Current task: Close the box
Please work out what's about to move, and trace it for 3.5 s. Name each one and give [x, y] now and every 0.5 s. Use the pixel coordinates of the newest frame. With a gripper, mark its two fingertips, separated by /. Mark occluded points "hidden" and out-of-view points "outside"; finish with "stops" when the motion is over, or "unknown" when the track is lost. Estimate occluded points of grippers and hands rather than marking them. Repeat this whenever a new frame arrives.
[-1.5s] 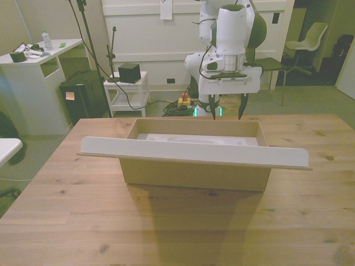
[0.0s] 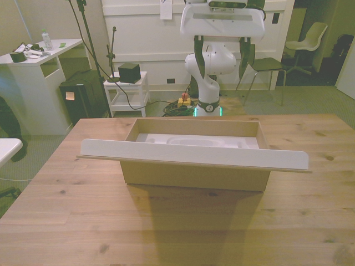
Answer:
brown cardboard box with hinged lid: [195, 155] [195, 155] [195, 155] [195, 155] [195, 155] [195, 154] [196, 146] [197, 136]
gripper: [207, 75]/[241, 76] [217, 54]/[258, 55] [239, 25]/[295, 25] [230, 68]/[294, 70] [207, 143]/[266, 146] [198, 164]/[247, 166] [196, 135]/[243, 132] [223, 106]/[262, 98]

